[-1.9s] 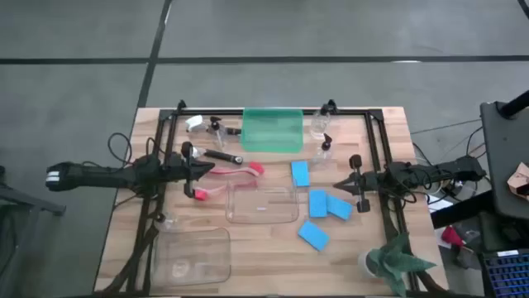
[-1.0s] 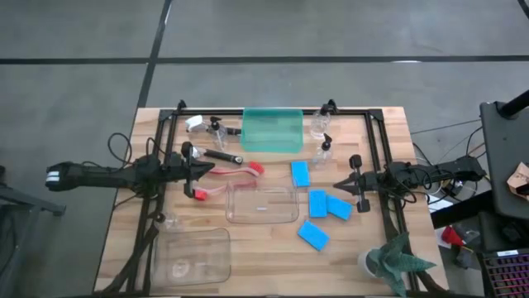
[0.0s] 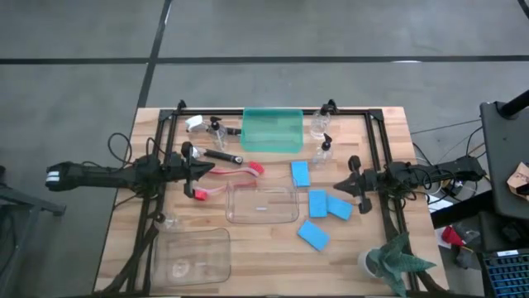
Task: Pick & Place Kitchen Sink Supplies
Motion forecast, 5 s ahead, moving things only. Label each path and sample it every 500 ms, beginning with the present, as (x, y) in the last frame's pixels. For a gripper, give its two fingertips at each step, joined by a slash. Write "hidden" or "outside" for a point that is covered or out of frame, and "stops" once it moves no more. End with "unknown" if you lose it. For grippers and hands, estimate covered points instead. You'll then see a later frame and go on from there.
robot's right gripper: (333, 188)/(333, 188) (335, 182)/(335, 182) (332, 177)/(331, 172) (328, 167)/(334, 157) (327, 163)/(336, 153) (324, 154)/(337, 143) (320, 151)/(333, 141) (318, 148)/(329, 140) (319, 147)/(327, 141) (320, 145)/(326, 141) (317, 139)/(322, 135)

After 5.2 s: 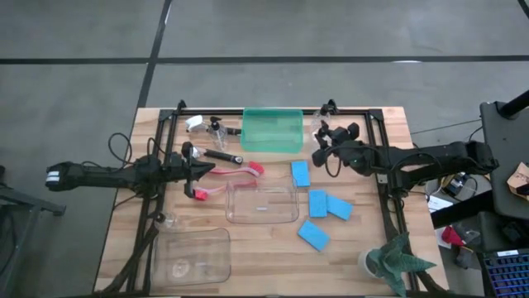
slim clear pump bottle: (319, 138) (312, 131) (283, 126) (263, 113) (257, 106) (259, 106) (261, 106) (263, 109) stops
robot's right gripper: (315, 134)/(321, 130) (307, 127)/(313, 123) (277, 123)/(282, 118) (253, 111)/(257, 106) (255, 102)/(259, 98) (255, 104)/(259, 100) (258, 105)/(262, 101) (259, 106)/(264, 102) (259, 108)/(265, 102) (260, 112)/(269, 104) (265, 116)/(275, 105)

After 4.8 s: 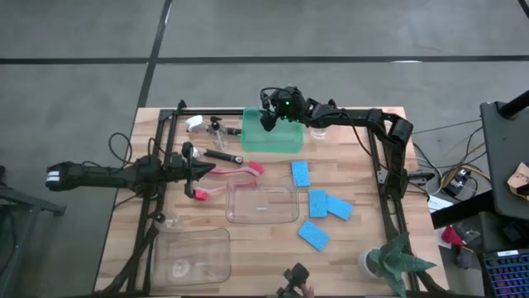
robot's right gripper: (261, 112)/(271, 102) (271, 120)/(280, 108) (279, 139)/(288, 127) (308, 142)/(321, 132) (318, 135)/(332, 129) (316, 126)/(331, 121) (316, 119)/(332, 114) (316, 115)/(331, 111) (315, 115)/(329, 111) (319, 114)/(325, 111) (317, 111)/(323, 109)

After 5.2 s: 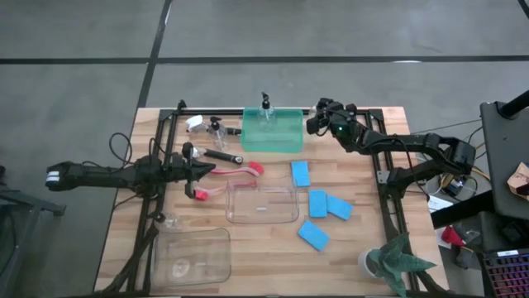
wide clear pump bottle: (317, 114) (311, 106) (298, 106) (289, 109) (287, 112) (288, 114) stops
robot's right gripper: (317, 107)/(323, 105) (314, 99)/(320, 97) (298, 98)/(304, 94) (286, 103)/(291, 99) (286, 104)/(292, 102) (287, 106)/(293, 103) (287, 107)/(294, 104) (285, 107)/(296, 101) (281, 109)/(293, 100) (276, 121)/(286, 110) (269, 135)/(277, 123)

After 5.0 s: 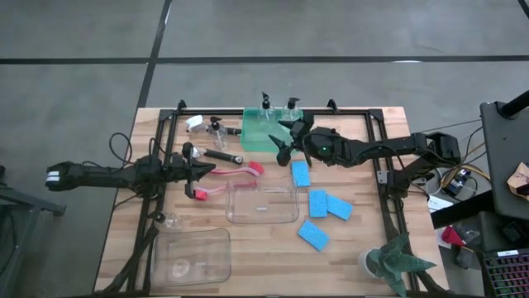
robot's left gripper: (216, 167)/(216, 167) (216, 167)/(216, 167) (216, 167)/(216, 167) (216, 167)/(216, 167) (216, 164)/(216, 165) (209, 146)/(213, 152) (200, 133)/(210, 141) (203, 127)/(215, 135) (210, 123)/(221, 131) (215, 120)/(226, 128) (218, 121)/(226, 127)
robot's right gripper: (269, 135)/(277, 123) (264, 145)/(271, 132) (265, 149)/(270, 136) stops

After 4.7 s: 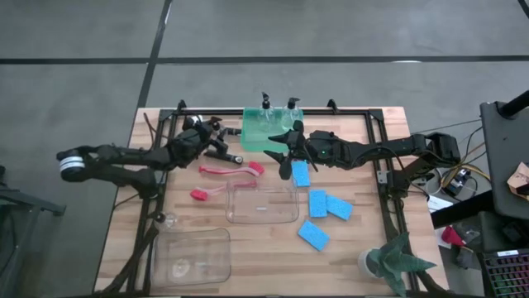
slim clear pump bottle: (218, 134) (221, 132) (225, 130) (229, 127) (238, 122) (252, 118) (274, 118) (287, 123) (288, 125) (289, 127) (288, 129)
robot's left gripper: (215, 118)/(226, 126) (219, 121)/(224, 125) (219, 117)/(225, 121) (224, 111)/(230, 116) (232, 106)/(237, 111) (254, 109)/(259, 114) (274, 109)/(278, 114) (286, 112)/(290, 118) (289, 112)/(292, 117) (290, 114)/(294, 119) (287, 117)/(292, 124)
robot's right gripper: (264, 150)/(268, 139) (264, 150)/(268, 139) (265, 149)/(269, 138) (273, 143)/(277, 132) (279, 141)/(283, 129) (284, 138)/(288, 127) (294, 136)/(299, 125) stops

